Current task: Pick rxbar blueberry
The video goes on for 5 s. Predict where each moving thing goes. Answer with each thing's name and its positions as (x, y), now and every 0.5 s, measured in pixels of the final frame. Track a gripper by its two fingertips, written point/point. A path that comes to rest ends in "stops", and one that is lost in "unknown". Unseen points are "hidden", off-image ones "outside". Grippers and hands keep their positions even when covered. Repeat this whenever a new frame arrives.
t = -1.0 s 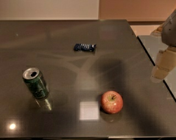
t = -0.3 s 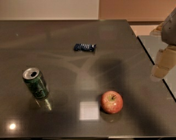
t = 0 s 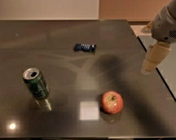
robot gripper: (145, 73)/(142, 31) (131, 65)/(129, 29) (118, 61)/(118, 29) (107, 59)/(108, 30) (96, 57)/(98, 32) (91, 59)/(94, 35) (88, 60)/(92, 38) (87, 59)/(91, 40) (86, 57)/(89, 41) (85, 53)/(87, 45) (86, 52)/(86, 48)

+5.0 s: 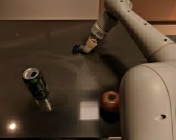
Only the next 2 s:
dark blue rxbar blueberry bar: (83, 49) (87, 51) (89, 48) (90, 43) (90, 36)
robot gripper: (86, 52)/(86, 48) (91, 49)/(89, 46) (93, 45)/(91, 43) (94, 40)/(92, 38) (95, 31)/(92, 29)

